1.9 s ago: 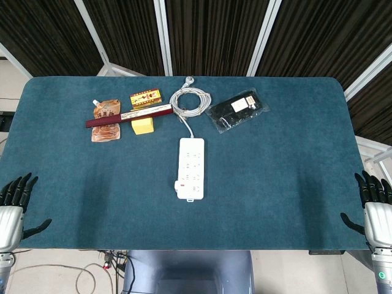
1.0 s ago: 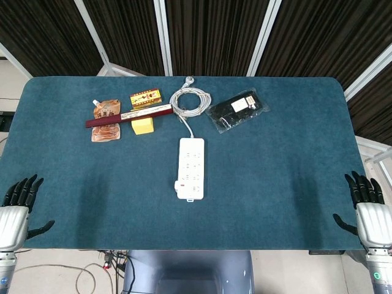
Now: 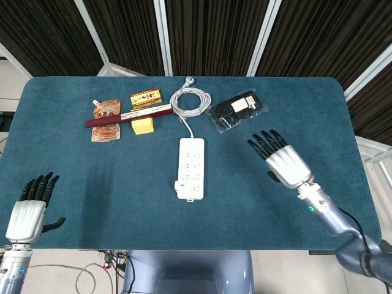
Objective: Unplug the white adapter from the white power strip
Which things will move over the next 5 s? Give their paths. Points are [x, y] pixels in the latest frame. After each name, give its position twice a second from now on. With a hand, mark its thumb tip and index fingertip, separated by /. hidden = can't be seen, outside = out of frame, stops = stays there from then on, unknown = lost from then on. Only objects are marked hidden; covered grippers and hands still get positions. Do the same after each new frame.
left hand: [65, 218]/[59, 176] [85, 214]/[83, 171] [120, 205]/[124, 163] [136, 202]/[143, 159] [140, 202]/[148, 160] [144, 203]/[152, 160] [144, 203]/[152, 161] [147, 205]/[157, 165] [159, 197]/[166, 168] [174, 196]/[183, 171] [178, 199]/[188, 174]
right hand: [268, 172]/[247, 141] [234, 177]/[212, 155] [212, 175]/[197, 163] [206, 180]/[192, 168] [206, 180]/[192, 168] [206, 181]/[192, 169] [206, 181]/[192, 169] [205, 181]/[190, 169] [204, 181]/[189, 170] stops

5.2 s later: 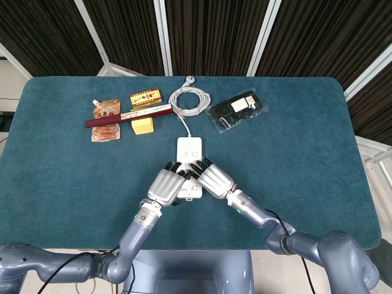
left hand: [180, 201]/[190, 175] [178, 198]/[186, 176] [180, 196]/[187, 176] [182, 193]/[187, 177] [183, 193]/[187, 177] [184, 192]/[187, 177] [184, 192]/[187, 177] [185, 191]/[188, 177] stops

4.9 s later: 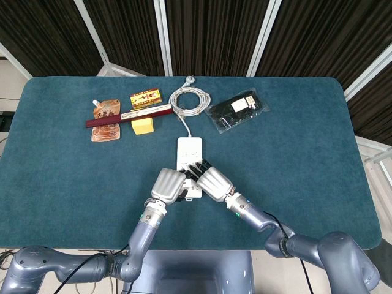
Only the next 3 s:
white adapter: [184, 184] [186, 181] [183, 172] [167, 169] [146, 165] [138, 162] [129, 176]
left hand: [187, 190]/[189, 175] [188, 187]/[190, 171] [186, 179]/[187, 164] [169, 176]/[172, 161] [148, 172]/[150, 157] [135, 177]/[138, 144] [123, 179]/[125, 143]
right hand: [202, 184]/[187, 173] [202, 184]/[187, 173] [202, 184]/[188, 175] [206, 176]/[192, 164] [217, 170]/[203, 151] [233, 160]/[217, 141] [264, 151]/[252, 123]

